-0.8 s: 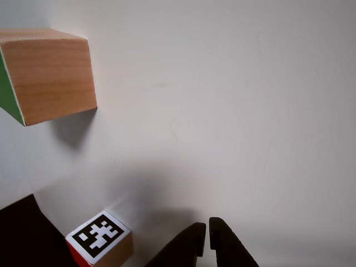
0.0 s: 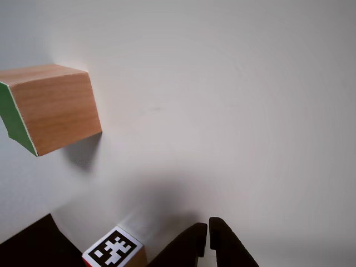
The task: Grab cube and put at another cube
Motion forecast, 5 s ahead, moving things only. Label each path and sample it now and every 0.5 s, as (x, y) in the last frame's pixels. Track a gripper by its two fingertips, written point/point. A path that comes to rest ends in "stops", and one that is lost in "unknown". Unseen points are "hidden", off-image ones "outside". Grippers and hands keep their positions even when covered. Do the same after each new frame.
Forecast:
wooden cube with green face: (46, 107) (74, 100) (156, 108) (168, 133) (146, 156) (145, 180) (148, 204) (152, 228) (152, 233) stops
black two-finger gripper: (204, 224)/(213, 218) (204, 224)/(213, 218) (106, 214)/(214, 215) (58, 222)/(214, 215) (43, 227)/(214, 215) (55, 225)/(214, 215) (73, 221)/(214, 215) (92, 218)/(215, 215) (96, 217)/(215, 215) stops

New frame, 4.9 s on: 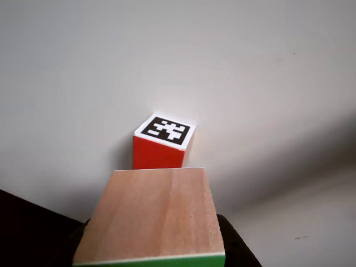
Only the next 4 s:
wooden cube with green face: (152, 234) (152, 234) (152, 234) (152, 226) (151, 218) (150, 211) hidden hidden hidden
black two-finger gripper: (97, 217)/(215, 215) (97, 217)/(215, 215) (97, 217)/(215, 215) (78, 220)/(215, 214) (59, 223)/(214, 214) (55, 225)/(214, 213) (111, 224)/(214, 215) (167, 223)/(213, 217) (200, 223)/(213, 218)

